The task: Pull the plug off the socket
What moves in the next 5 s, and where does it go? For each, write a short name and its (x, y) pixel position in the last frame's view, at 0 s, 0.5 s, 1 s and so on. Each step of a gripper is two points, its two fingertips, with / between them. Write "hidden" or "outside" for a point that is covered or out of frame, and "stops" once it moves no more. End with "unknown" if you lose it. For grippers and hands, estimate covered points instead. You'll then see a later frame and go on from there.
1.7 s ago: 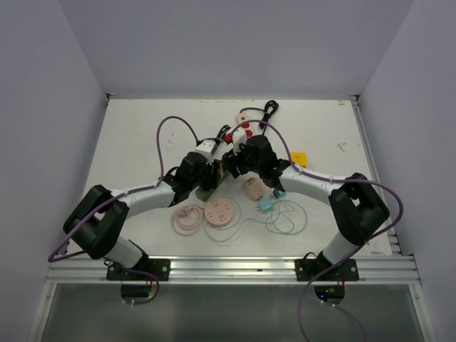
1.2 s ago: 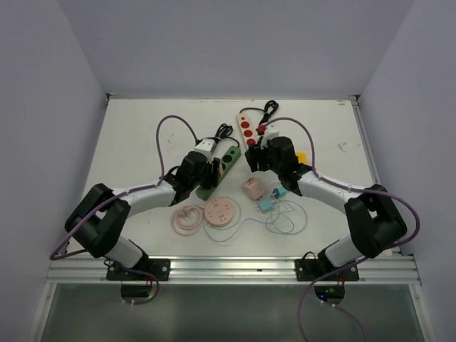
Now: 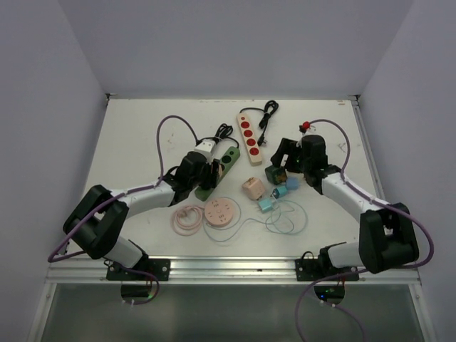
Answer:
green power strip: (218, 173) (215, 175) (214, 175) (213, 174) (211, 169) (211, 165) (207, 167) (205, 166) (204, 166) (206, 168) (208, 168)
beige cube plug: (218, 170) (214, 171) (212, 170) (210, 168) (208, 164) (207, 163) (201, 166) stops
robot's left gripper: (204, 172)/(218, 176) (201, 174)/(215, 178) (200, 172)/(215, 175) (200, 173)/(214, 175) (197, 168)/(212, 171) (196, 167)/(212, 169) (189, 168)/(202, 168) stops
robot's right gripper: (271, 159)/(290, 162) (242, 159)/(258, 161) (221, 161)/(235, 167) (214, 162)/(225, 168) (215, 157)/(220, 160) (214, 154)/(220, 158) (212, 154)/(217, 156) (213, 154)/(219, 156) (210, 154)/(216, 156) (213, 156)/(218, 158) (216, 155)/(222, 158)

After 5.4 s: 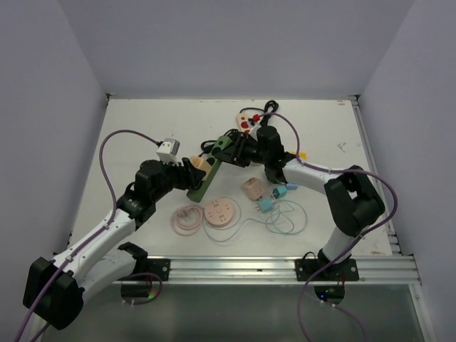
green power strip: (209, 169) (207, 168) (208, 168) (208, 167) (206, 168) (207, 167) (202, 169) (210, 171) (212, 163) (207, 155) (208, 154)
beige cube plug: (201, 167) (198, 166) (206, 159) (207, 158) (205, 158) (203, 162) (194, 166) (190, 154) (189, 143) (187, 144) (194, 152)
robot's left gripper: (190, 169)/(203, 171) (187, 169)/(200, 171) (196, 159)/(211, 162) (197, 159)/(212, 163) (195, 158)/(210, 162) (194, 164)/(208, 167) (183, 168)/(196, 168) (184, 166)/(196, 167) (187, 144)/(201, 149) (177, 148)/(192, 151) (181, 152)/(195, 155)
robot's right gripper: (218, 156)/(223, 158) (219, 155)/(224, 156) (228, 155)/(228, 155) (230, 153)/(242, 158) (220, 151)/(233, 160) (207, 154)/(211, 157) (204, 154)/(207, 157) (205, 153)/(210, 157) (218, 155)/(223, 159) (202, 134)/(207, 138) (211, 136)/(226, 145)

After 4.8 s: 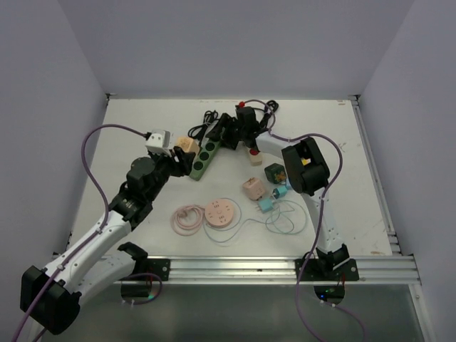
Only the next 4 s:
beige cube plug: (186, 146) (203, 158) (221, 169) (234, 179) (236, 180) (238, 179) (237, 175) stops
robot's left gripper: (179, 150)/(194, 153) (182, 154)/(196, 157) (206, 167)/(218, 170) (230, 180)/(241, 181) (236, 179)/(249, 182) (218, 154)/(240, 159) (148, 153)/(175, 151) (138, 156)/(166, 153) unknown
robot's right gripper: (207, 137)/(218, 144) (219, 136)/(236, 145) (251, 126)/(270, 132) (271, 156)/(290, 158) (275, 160)/(295, 161) (282, 160)/(304, 162) (290, 160)/(315, 163) (292, 159)/(317, 163) unknown

